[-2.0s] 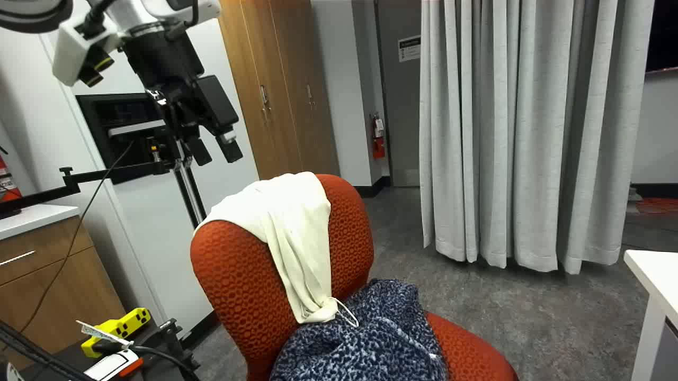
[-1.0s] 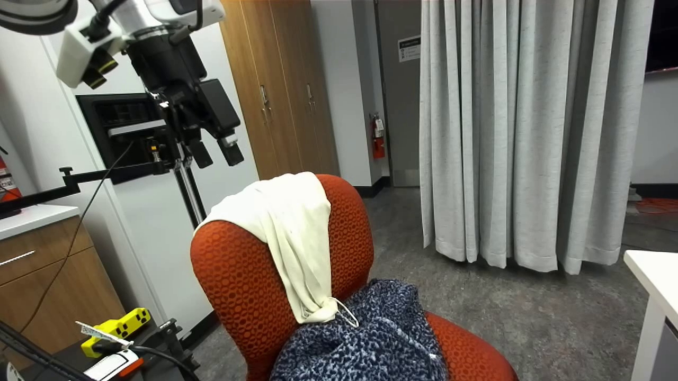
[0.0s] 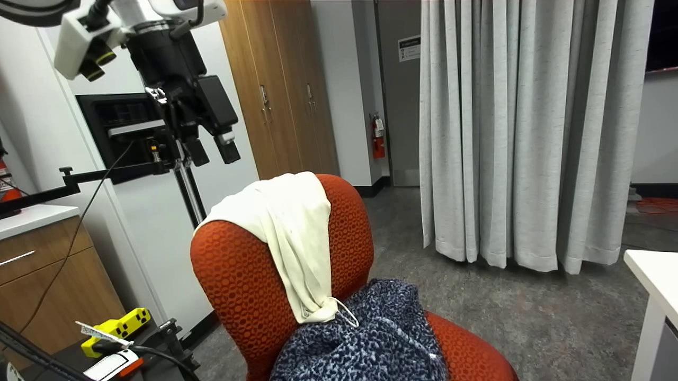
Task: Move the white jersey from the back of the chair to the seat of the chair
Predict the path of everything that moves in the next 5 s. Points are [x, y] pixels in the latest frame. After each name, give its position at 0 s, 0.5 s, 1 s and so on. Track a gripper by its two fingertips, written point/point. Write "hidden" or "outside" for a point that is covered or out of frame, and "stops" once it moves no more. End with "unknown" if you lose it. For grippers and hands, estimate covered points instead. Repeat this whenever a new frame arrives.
gripper: [233, 162]/[205, 166] [223, 171]/[194, 173] [221, 174]/[192, 175] [221, 174]/[192, 175] [222, 177]/[191, 178] [223, 177]/[190, 179] [223, 177]/[190, 179] [225, 177]/[191, 179] [302, 173]/[265, 176] [307, 174]/[270, 178] [304, 170]/[267, 176]

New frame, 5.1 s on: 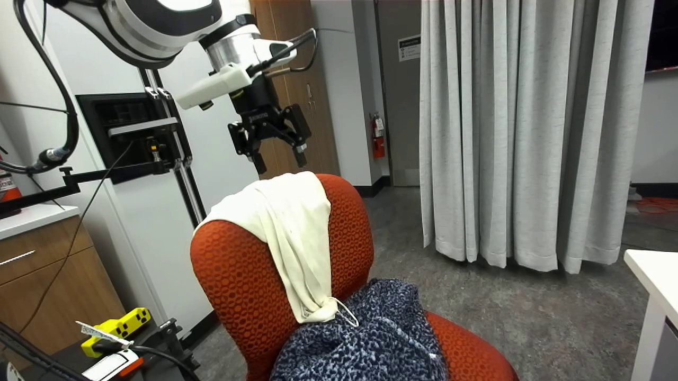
white jersey: [284, 233] [284, 233] [284, 233] [284, 233] [284, 232] [289, 230] [296, 224] [306, 204] [326, 177] [349, 166] [385, 186]
gripper: [302, 167]/[265, 174] [277, 152]/[241, 160] [271, 170]/[236, 173] [272, 187]/[238, 187] [276, 196]/[249, 196] [275, 191]/[267, 191] [286, 181]/[282, 180] [304, 140]/[300, 140] [326, 95]/[322, 96] [355, 69]/[350, 70] [368, 61]/[363, 62]

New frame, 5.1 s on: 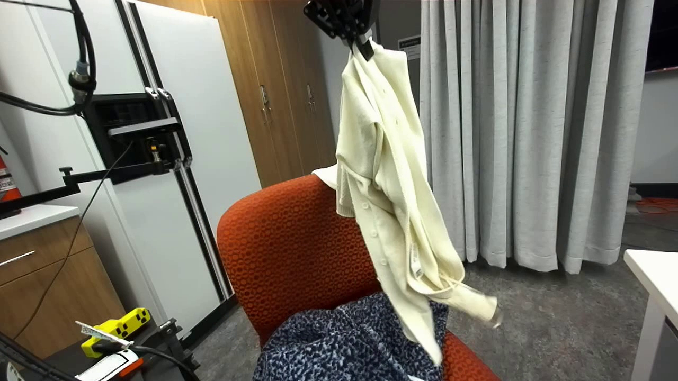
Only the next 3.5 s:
white jersey: [395, 193] [392, 191] [388, 189] [389, 238] [391, 294] [392, 340] stops
gripper: [369, 60]/[364, 61] [371, 60]/[367, 60] [369, 60]/[365, 60] [352, 75]/[342, 76] [333, 122]/[300, 122] [314, 140]/[277, 139] [310, 130]/[274, 132] [311, 127]/[275, 129]

